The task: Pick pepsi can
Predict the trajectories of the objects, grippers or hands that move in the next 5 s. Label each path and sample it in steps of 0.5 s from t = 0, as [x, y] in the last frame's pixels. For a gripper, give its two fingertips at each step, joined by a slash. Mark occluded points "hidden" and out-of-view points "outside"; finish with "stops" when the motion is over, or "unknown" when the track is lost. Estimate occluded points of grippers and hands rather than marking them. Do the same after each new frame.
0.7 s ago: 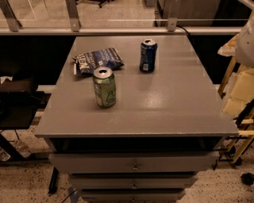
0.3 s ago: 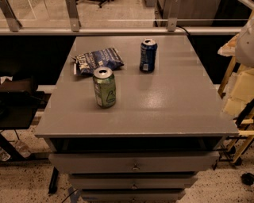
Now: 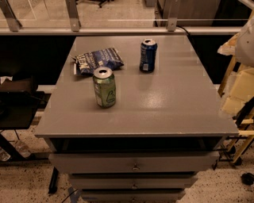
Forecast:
robot gripper: [222, 115]/[219, 51] [202, 105]/[211, 54] [193, 100]/[207, 53] [189, 96]/[205, 50] [177, 84]/[197, 43] [165, 74]/[189, 40] [156, 68]/[181, 40] [150, 66]/[175, 40] [145, 63]/[168, 39] [141, 60]/[161, 40] [141, 56]/[151, 44]

